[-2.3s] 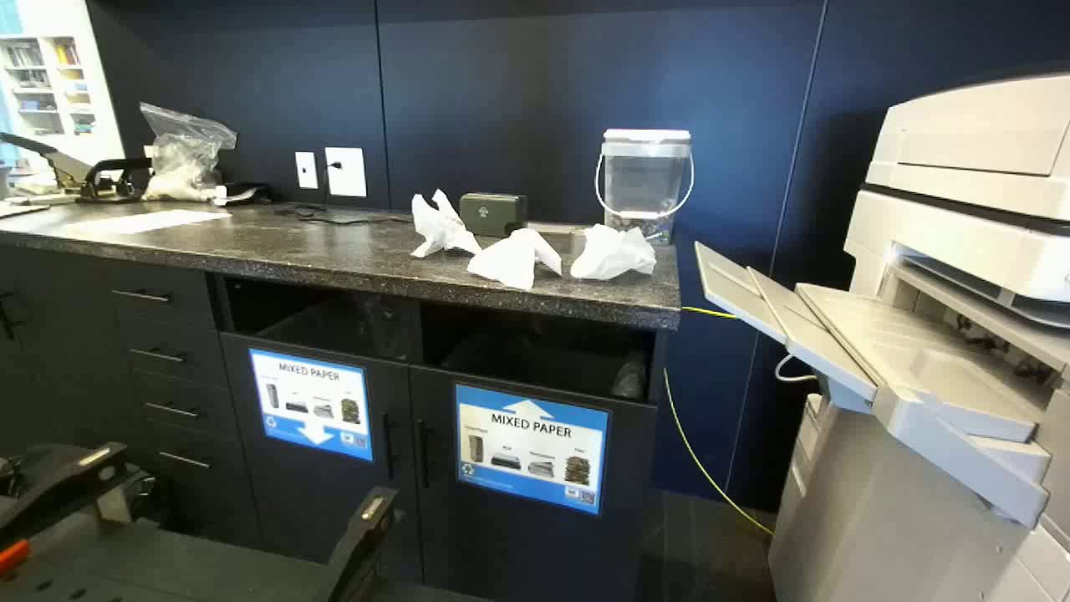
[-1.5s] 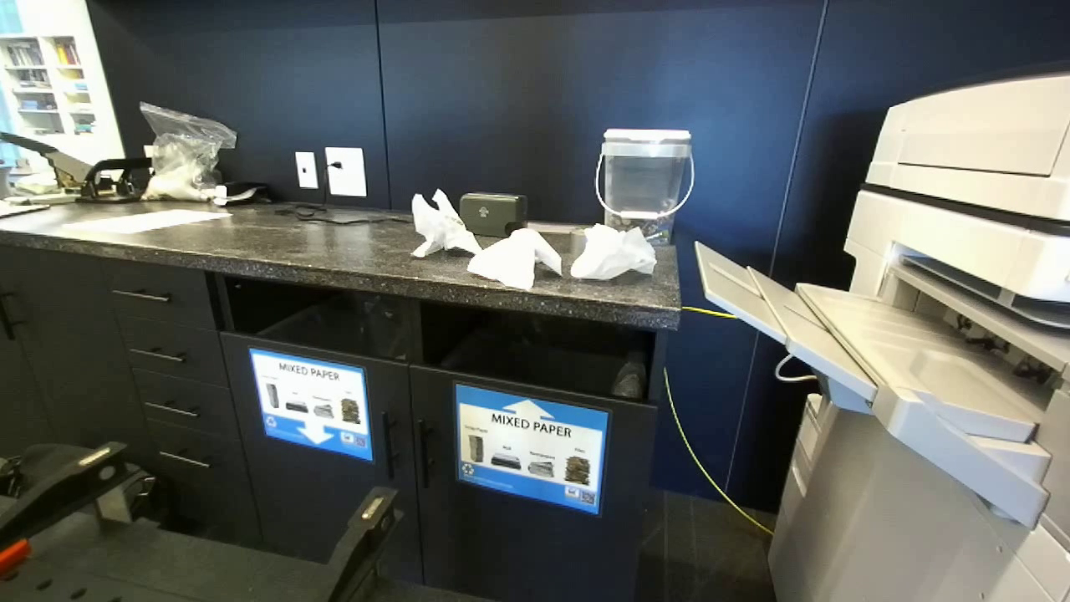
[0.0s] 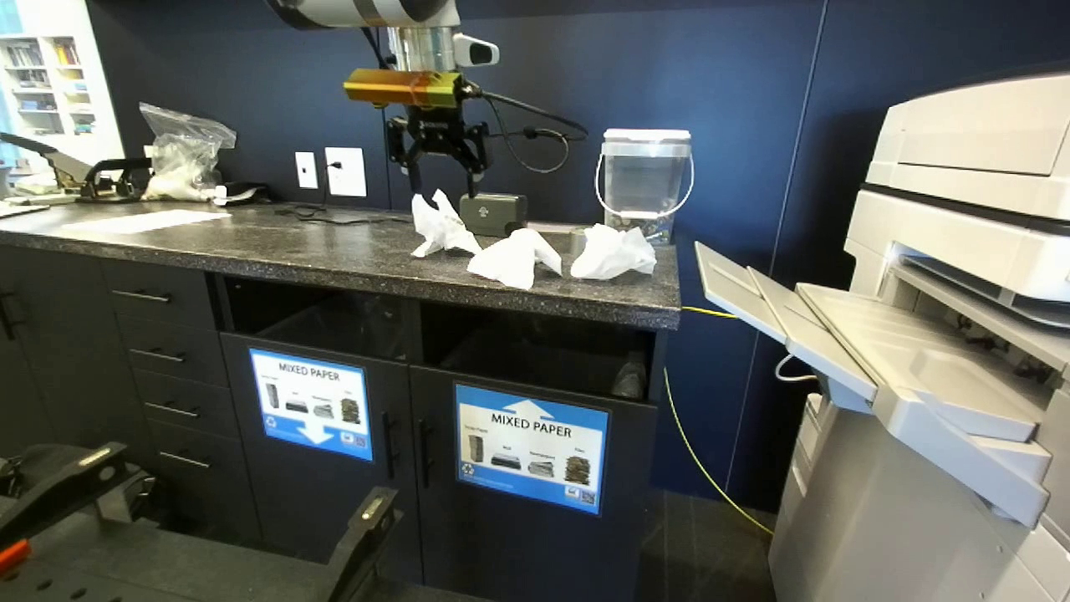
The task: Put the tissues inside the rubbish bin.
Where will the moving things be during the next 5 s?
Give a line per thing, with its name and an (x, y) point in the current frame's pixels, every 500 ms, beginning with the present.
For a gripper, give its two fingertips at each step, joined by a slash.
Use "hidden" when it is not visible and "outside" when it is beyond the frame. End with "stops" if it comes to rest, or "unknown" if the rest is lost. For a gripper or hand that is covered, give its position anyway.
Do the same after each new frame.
crumpled white tissue: (515, 258) (515, 258) (515, 258) (515, 259) (516, 261) (517, 261) (520, 263) (516, 265) (513, 268) (501, 266) (475, 256)
gripper: (474, 195)/(422, 190) (527, 217)/(480, 217) (550, 232)/(504, 233) (549, 246)/(502, 247) (549, 252)/(502, 252) (551, 254)/(504, 254) (545, 258)/(511, 258) (534, 260)/(524, 260) (526, 269)/(520, 268) (517, 270)/(510, 270) (494, 255)/(486, 253)

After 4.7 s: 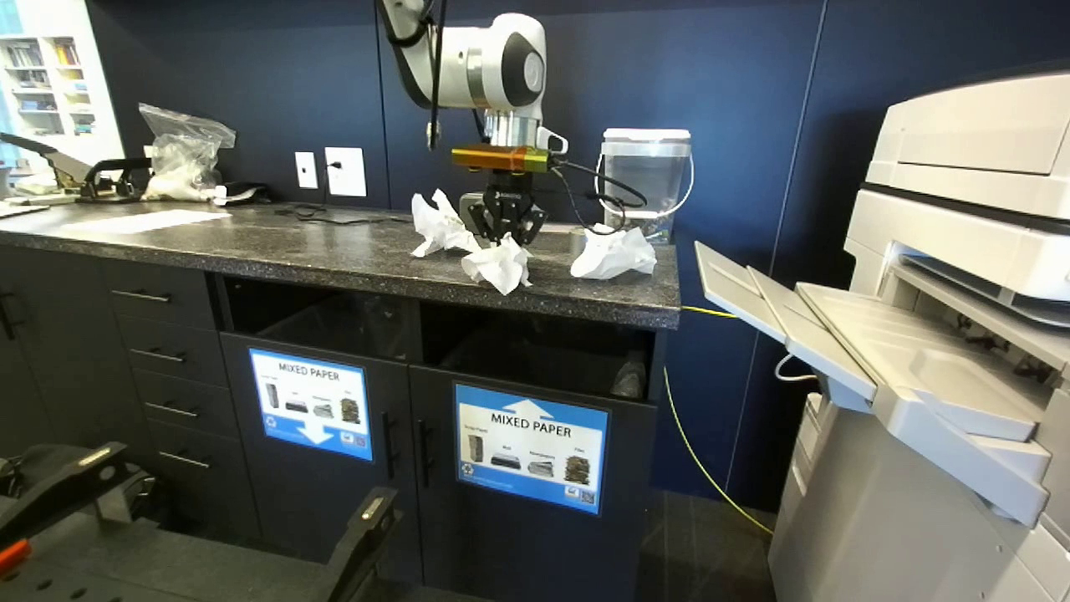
crumpled white tissue: (497, 264) (464, 254) (423, 274) (390, 299) (363, 323) (393, 321) (440, 314) (442, 384) (439, 450) hidden hidden
gripper: (511, 265)/(504, 264) (482, 252)/(474, 251) (444, 267)/(437, 265) (403, 302)/(391, 301) (375, 310)/(364, 310) (400, 305)/(391, 307) (456, 284)/(448, 286) (467, 340)/(459, 343) (439, 422)/(431, 424) (458, 386)/(452, 386) (490, 353)/(485, 351)

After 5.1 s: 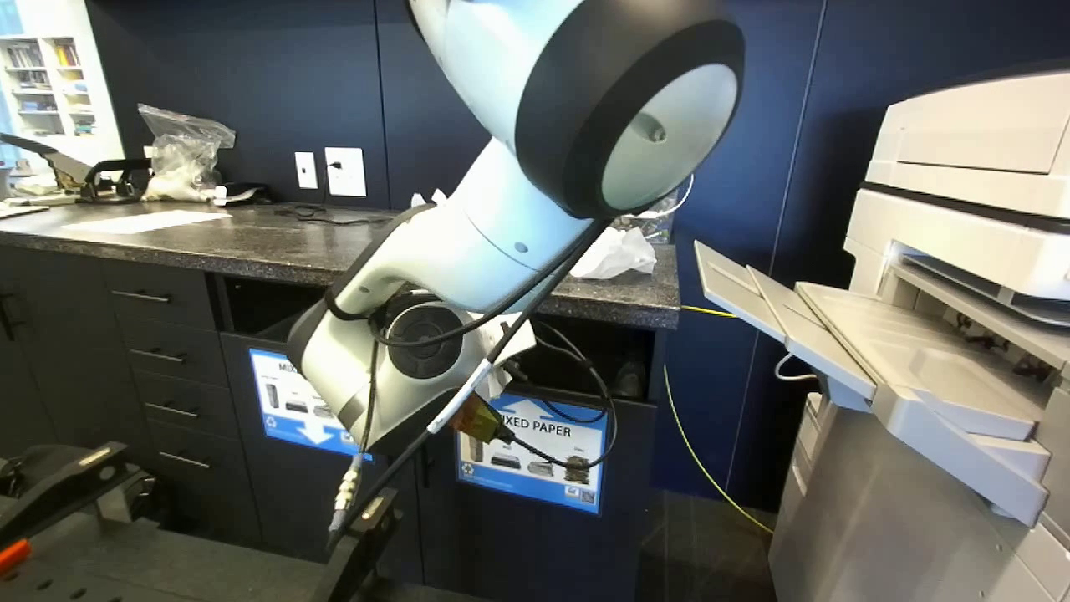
gripper: (493, 351)/(488, 349) (505, 340)/(501, 337) (508, 337)/(505, 333) (505, 341)/(502, 338) (490, 346)/(487, 343) (474, 355)/(470, 353) (479, 334)/(475, 333) (478, 328)/(475, 327) (480, 334)/(476, 332) (484, 366)/(459, 359) (496, 360)/(458, 350)

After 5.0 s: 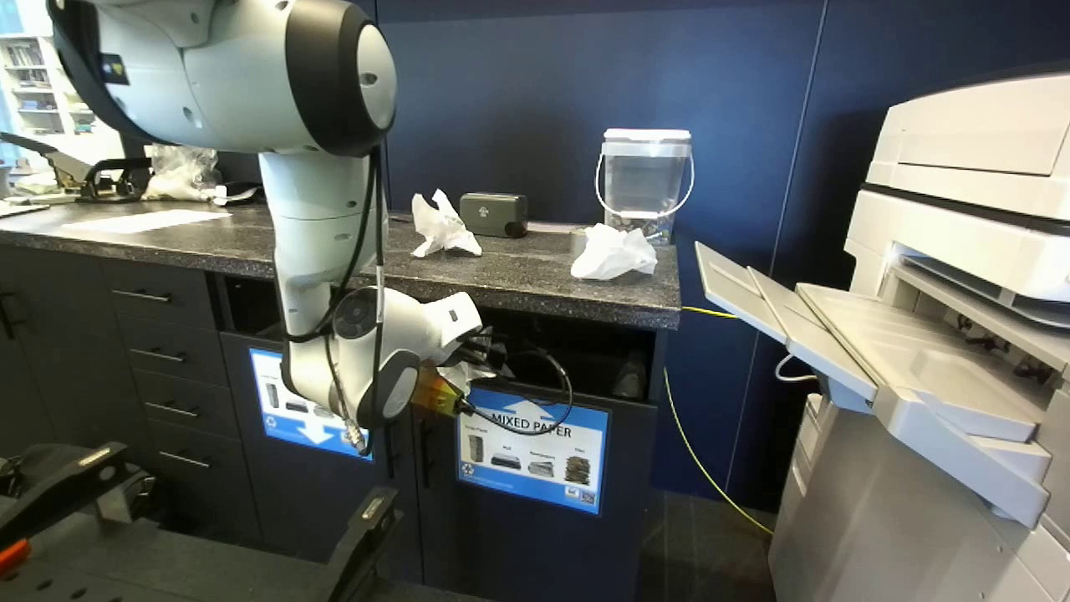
crumpled white tissue: (463, 373) (480, 358) hidden hidden hidden hidden hidden hidden hidden hidden hidden
gripper: (496, 360)/(458, 350) (494, 325)/(455, 316) (490, 349)/(450, 342) (490, 370)/(449, 366) (496, 354)/(449, 356) (503, 329)/(454, 332) (504, 310)/(453, 313) (507, 212)/(455, 220) (536, 125)/(488, 139) (593, 178)/(549, 193) (628, 200)/(582, 209)

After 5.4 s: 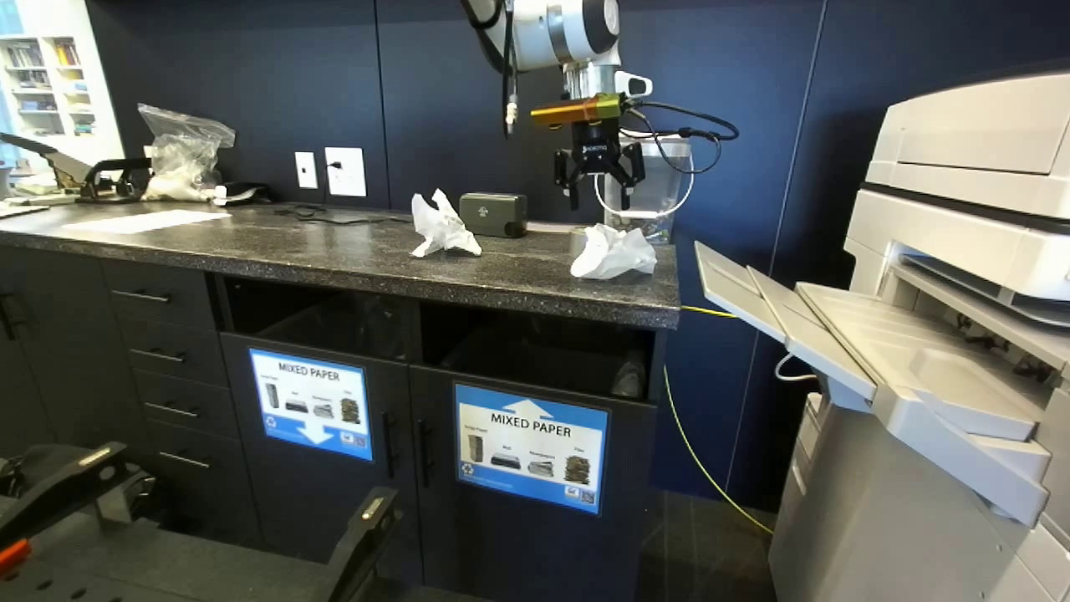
crumpled white tissue: (612, 252) (612, 252) (612, 252) (612, 252) (613, 252) (612, 252) (597, 254) (575, 255) (548, 254) (520, 256) (473, 261)
gripper: (628, 209)/(580, 210) (619, 224)/(573, 222) (624, 238)/(578, 236) (632, 256)/(587, 253) (624, 262)/(602, 260) (617, 262)/(611, 262) (604, 266)/(597, 265) (577, 267)/(569, 266) (553, 266)/(545, 265) (525, 267)/(517, 266) (478, 272)/(469, 271)

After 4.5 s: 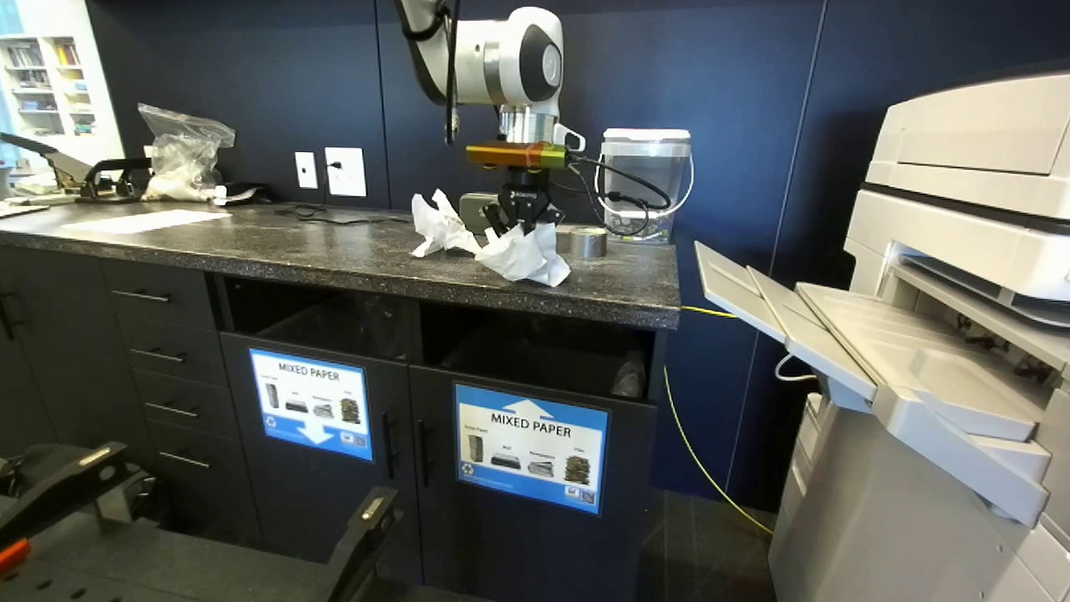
crumpled white tissue: (523, 256) (476, 261) (432, 263) (384, 262) (348, 257) (356, 278) (388, 308) (428, 315) (460, 355) hidden hidden
gripper: (527, 267)/(519, 266) (482, 272)/(474, 270) (436, 282)/(425, 280) (390, 277)/(378, 278) (354, 259)/(342, 261) (356, 275)/(344, 278) (400, 310)/(390, 315) (426, 318)/(418, 321) (454, 365)/(447, 368) (470, 362)/(463, 364) (479, 326)/(473, 326)

